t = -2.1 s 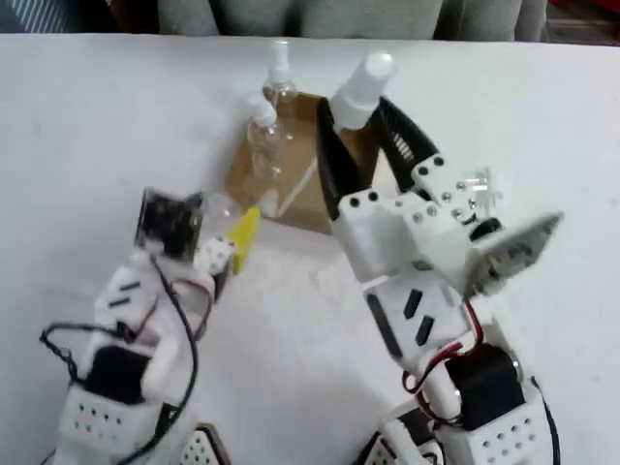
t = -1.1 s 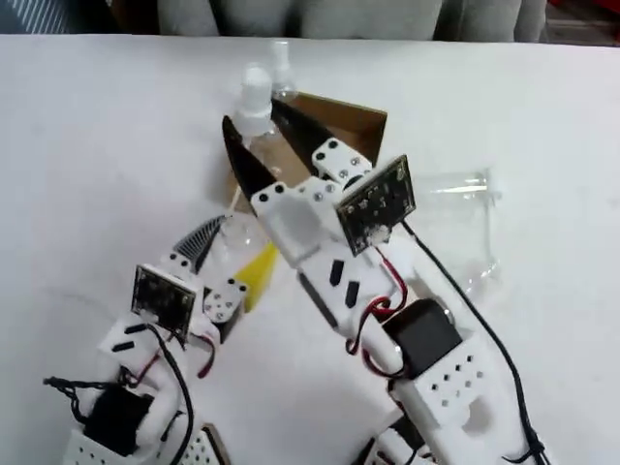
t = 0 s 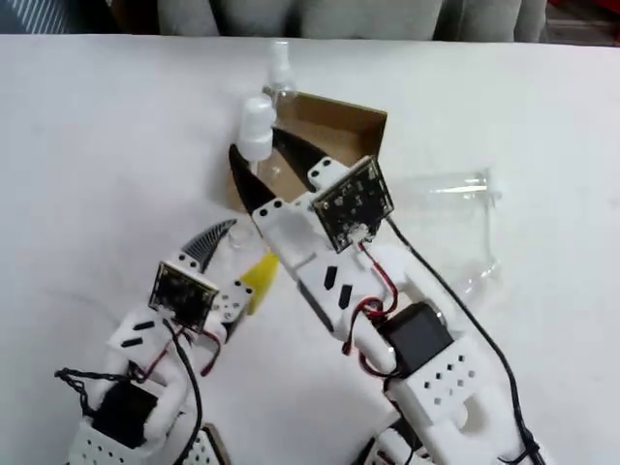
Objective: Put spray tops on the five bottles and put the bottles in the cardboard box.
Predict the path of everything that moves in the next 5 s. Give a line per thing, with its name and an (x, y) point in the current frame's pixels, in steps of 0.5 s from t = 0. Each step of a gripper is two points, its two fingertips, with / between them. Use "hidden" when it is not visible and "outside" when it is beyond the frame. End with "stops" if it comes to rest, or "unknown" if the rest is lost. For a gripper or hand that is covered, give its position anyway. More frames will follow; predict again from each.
white spray top: (254, 147) (243, 188) (256, 208) (275, 232) (255, 232) (244, 232) (245, 231) (238, 222) (240, 222) (201, 199) (196, 171)
clear plastic bottle: (238, 252) (238, 252) (236, 254) (236, 254) (236, 254) (236, 254) (236, 254) (235, 254) (239, 252) (216, 211) (214, 186)
left gripper: (236, 220)/(280, 245) (236, 220)/(281, 245) (237, 223)/(283, 244) (237, 222)/(282, 245) (237, 222)/(281, 244) (236, 222)/(282, 244) (235, 222)/(281, 246) (231, 224)/(279, 248) (231, 222)/(283, 243) (200, 177)/(258, 193) (198, 150)/(258, 165)
right gripper: (232, 144)/(273, 128) (223, 191)/(260, 168) (236, 209)/(278, 174) (243, 219)/(284, 185) (216, 216)/(257, 178) (212, 216)/(254, 172) (262, 254)/(271, 245) (243, 235)/(252, 230) (283, 255)/(290, 249) (373, 266)/(383, 266) (373, 274)/(381, 274)

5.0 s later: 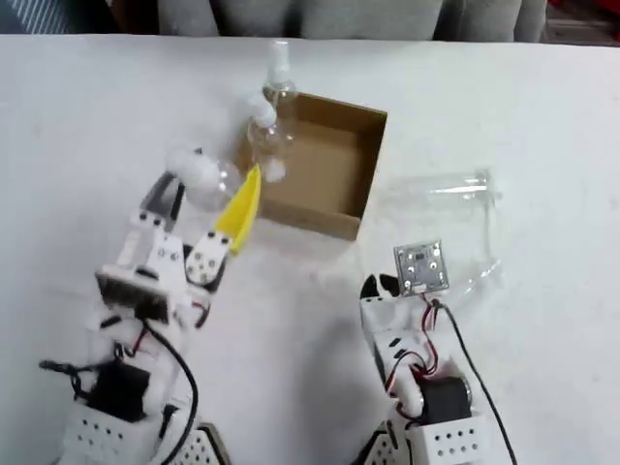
white spray top: (196, 171) (237, 119) (249, 115) (250, 119) (250, 126) (252, 139) (251, 141) stops
clear plastic bottle: (214, 186) (247, 141) (254, 137) (252, 144) (252, 151) (254, 164) (254, 167) stops
left gripper: (198, 150)/(258, 165) (225, 111)/(286, 123) (235, 109)/(290, 120) (237, 117)/(289, 125) (237, 123)/(289, 131) (240, 138)/(287, 147) (238, 141)/(287, 153) (236, 141)/(287, 155) (233, 141)/(288, 157) (230, 148)/(284, 164) (226, 155)/(280, 171)

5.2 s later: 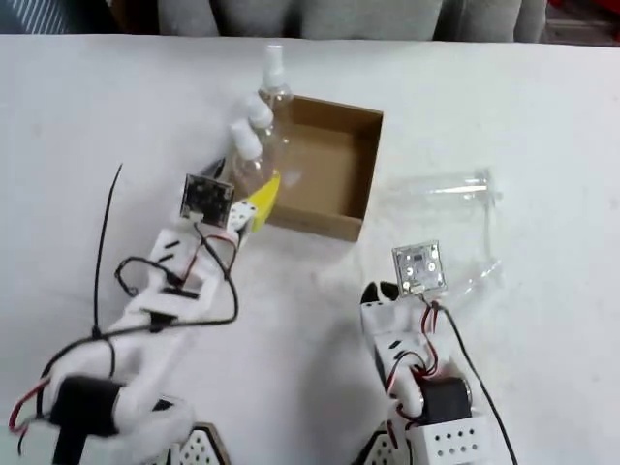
clear plastic bottle: (455, 295) (455, 295) (455, 295) (455, 295) (455, 295) (455, 295) (456, 297) (458, 305) (458, 306) (458, 306) (462, 314)
left gripper: (225, 158)/(278, 173) (213, 188)/(251, 196) (165, 229)/(187, 231) (138, 256)/(156, 256) (141, 266)/(159, 266) (143, 274)/(161, 274) stops
right gripper: (373, 282)/(381, 282) (373, 282)/(381, 282) (382, 284)/(392, 282) (411, 271)/(425, 265) (450, 247)/(469, 235) (483, 220)/(506, 204) (487, 188)/(513, 175) (484, 183)/(512, 175) (473, 176)/(504, 169) (469, 186)/(489, 178) (482, 174)/(500, 169)

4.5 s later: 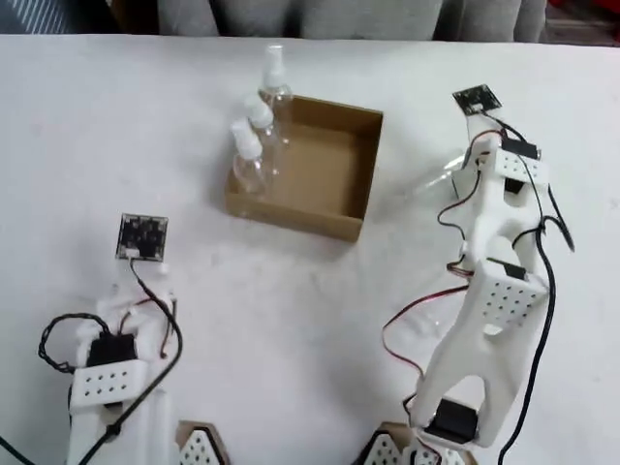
white spray top: hidden hidden hidden hidden (285, 323) (293, 314) stops
left gripper: (143, 274)/(161, 274) (143, 274)/(161, 274) (143, 274)/(161, 274) (131, 273)/(148, 273) (112, 273)/(129, 270) (110, 274)/(127, 275) (115, 295)/(127, 310) (110, 316)/(114, 336) (107, 319)/(108, 345) (105, 311)/(107, 341) (107, 306)/(109, 332)
right gripper: (469, 186)/(489, 178) (482, 174)/(500, 169) (461, 184)/(479, 178) (324, 258)/(341, 248) (266, 300)/(282, 287) (303, 291)/(320, 277) (420, 289)/(440, 276) (497, 305)/(517, 299) (534, 321)/(552, 317) (537, 329)/(554, 325) (542, 321)/(559, 317)

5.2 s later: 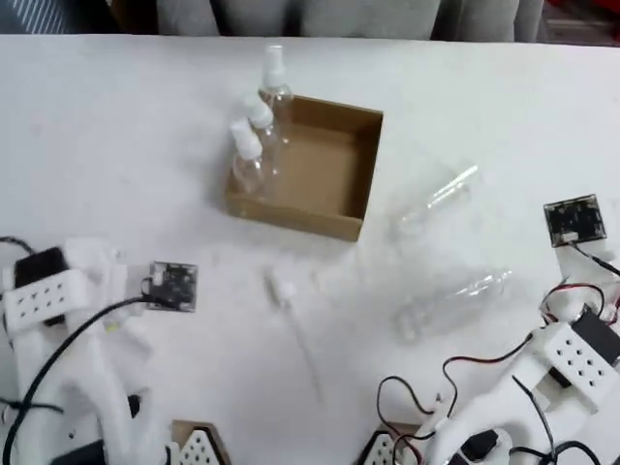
white spray top: (122, 333) (124, 336) (126, 339) hidden hidden hidden hidden hidden (163, 266) (166, 274) (165, 282)
left gripper: (108, 305)/(110, 327) (123, 309)/(124, 331) (138, 312)/(138, 335) (137, 336)/(133, 356) (135, 347)/(131, 366) (120, 334)/(118, 353) (126, 315)/(129, 334) (176, 271)/(194, 283) (173, 241)/(192, 244) (162, 241)/(214, 241) (158, 254)/(207, 265)
right gripper: (545, 315)/(563, 311) (544, 314)/(561, 310) (542, 313)/(560, 309) (542, 313)/(560, 309) (542, 313)/(560, 309) (545, 315)/(562, 311) (546, 316)/(564, 312) (545, 334)/(563, 330) (545, 334)/(563, 330) (543, 337)/(561, 333) (541, 339)/(558, 336)

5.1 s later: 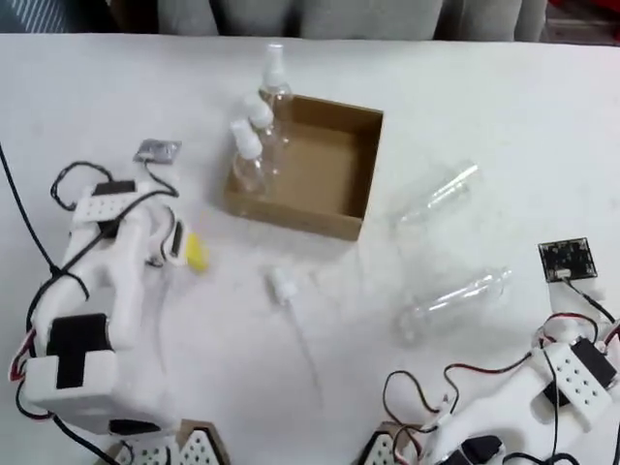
white spray top: (165, 283) (165, 283) (164, 286) (160, 290) (152, 293) stops
left gripper: (157, 257)/(204, 270) (160, 259)/(197, 272) (164, 264)/(191, 277) (164, 272)/(185, 283) (158, 277)/(180, 288) (154, 276)/(177, 288) stops
right gripper: (541, 340)/(558, 336) (541, 340)/(558, 336) (541, 340)/(558, 336) (539, 327)/(556, 323) (520, 284)/(538, 275) (480, 242)/(490, 212) (453, 231)/(452, 183) (440, 217)/(435, 175) (472, 204)/(474, 173) (507, 197)/(518, 172) outside

